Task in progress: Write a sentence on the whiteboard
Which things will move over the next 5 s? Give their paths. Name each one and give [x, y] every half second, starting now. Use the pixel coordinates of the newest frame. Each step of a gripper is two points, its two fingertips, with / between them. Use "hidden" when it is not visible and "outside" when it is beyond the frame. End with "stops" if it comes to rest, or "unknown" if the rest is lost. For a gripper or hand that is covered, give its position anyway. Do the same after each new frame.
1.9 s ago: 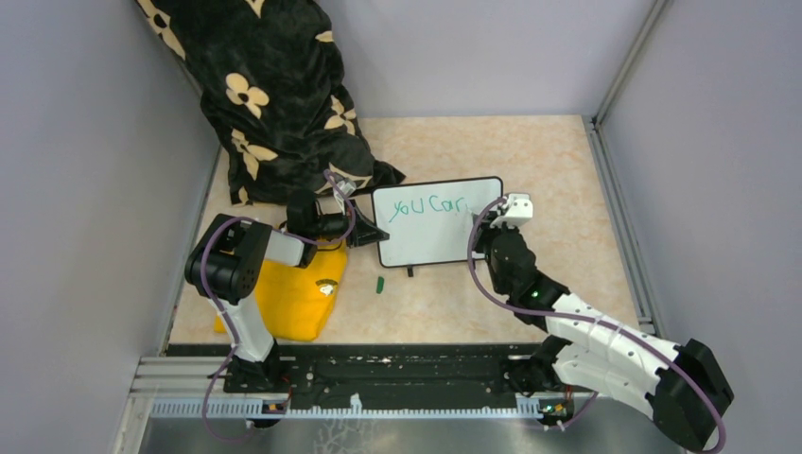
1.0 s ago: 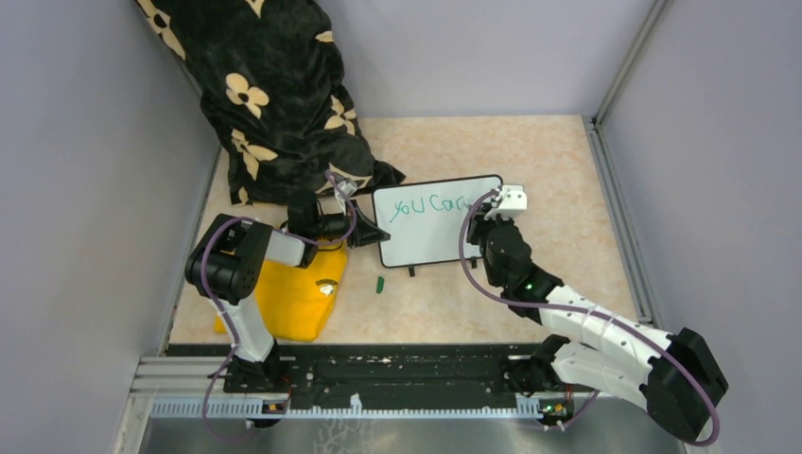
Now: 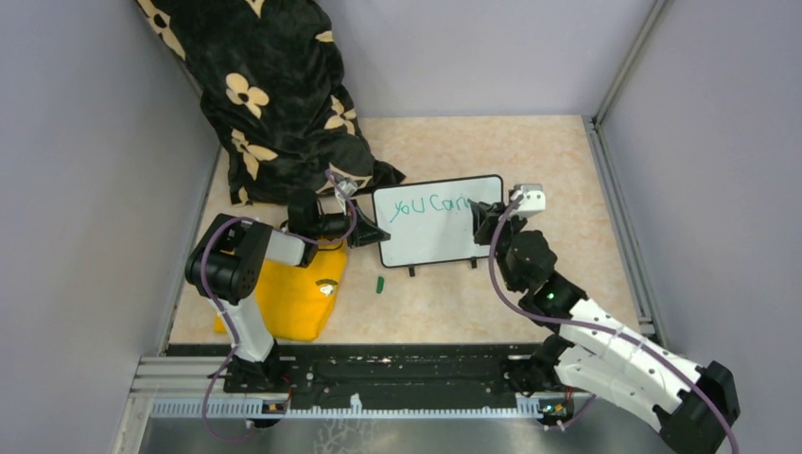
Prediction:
green marker pen: [475, 206] [435, 234] [415, 242] stops
robot's right gripper: [475, 202]/[478, 202] [428, 238]/[431, 237] [415, 240]/[418, 239] [414, 234]/[418, 233] [415, 237]/[419, 236] [415, 241]/[419, 241] [417, 249]/[421, 248] [417, 249]/[421, 248] [414, 244]/[417, 244] [408, 248]/[411, 247] [413, 253]/[417, 252]

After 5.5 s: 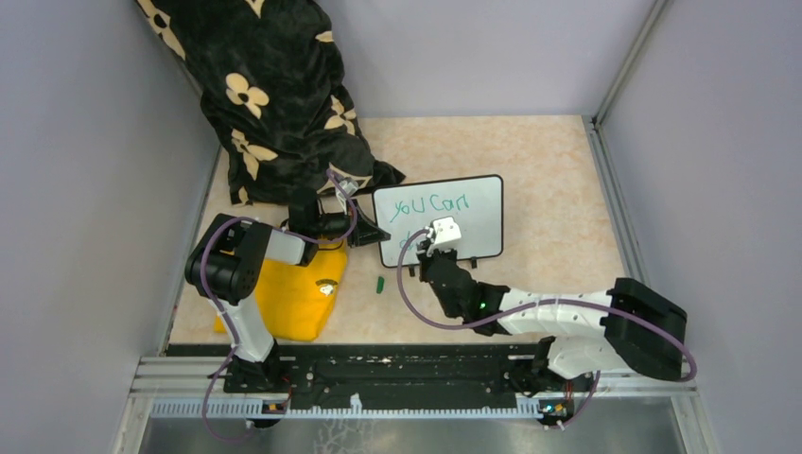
green marker pen: [422, 243] [424, 243] [422, 244] [423, 247] [428, 249] [430, 245] [426, 243] [428, 244] [448, 245] stops
robot's right gripper: [421, 244]/[425, 243] [422, 243]/[425, 242] [421, 246]/[425, 245] [422, 249]/[426, 248] [430, 249]/[433, 248] [431, 246]/[434, 245] [425, 245]/[429, 244] [423, 244]/[426, 243] [450, 242]/[454, 241] stops

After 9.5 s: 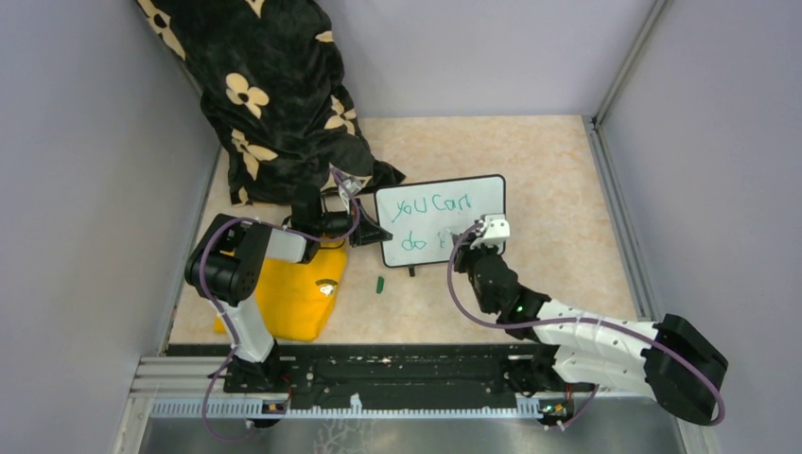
green marker pen: [457, 238] [456, 237] [460, 246] [461, 246] [461, 244] [462, 242] [464, 245] [467, 248] [469, 251] stops
robot's right gripper: [457, 234]/[460, 234] [456, 234]/[460, 233] [460, 243]/[463, 243] [460, 250]/[463, 250] [459, 246]/[462, 245] [461, 239]/[465, 239] [465, 236]/[469, 236] [465, 242]/[469, 242] [467, 248]/[471, 248] stops

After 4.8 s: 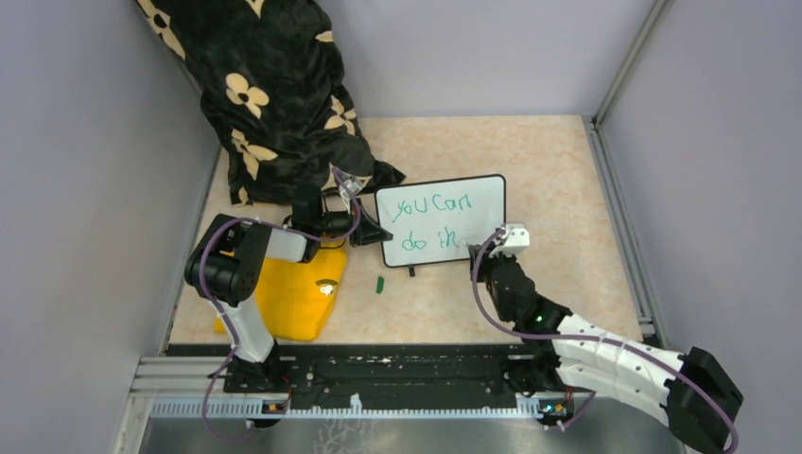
green marker pen: [474, 250] [474, 247] [474, 247] [475, 248] [476, 248] [475, 243] [473, 239] [474, 238] [479, 239] [483, 241] [485, 236]
robot's right gripper: [473, 245]/[476, 245] [473, 241]/[476, 241] [473, 242]/[477, 242] [476, 248]/[480, 248] [476, 243]/[480, 243] [471, 235]/[475, 235] [473, 233]/[476, 233] [473, 232]/[476, 232] [483, 234]/[486, 234] stops

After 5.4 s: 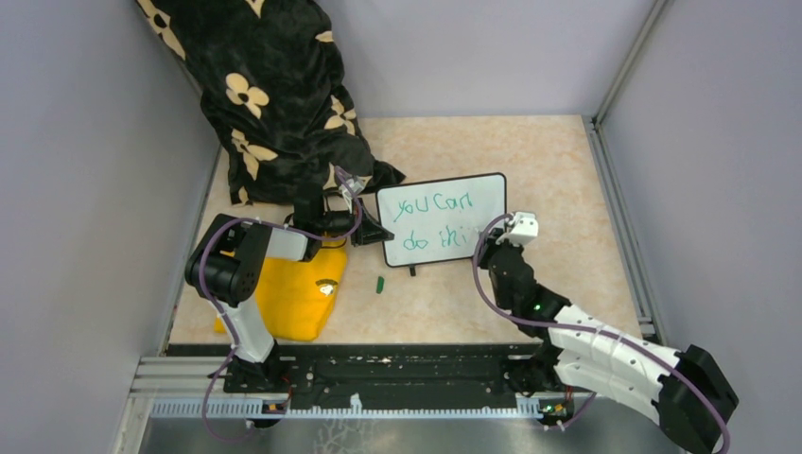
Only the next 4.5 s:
green marker pen: [482, 236] [479, 233] [481, 238] [483, 242] [480, 245] [481, 250] [493, 251] stops
robot's right gripper: [485, 233]/[488, 233] [479, 231]/[483, 231] [482, 239]/[486, 240] [485, 243]/[489, 243] [479, 246]/[482, 246] [475, 248]/[478, 248] [498, 244]/[501, 244] stops

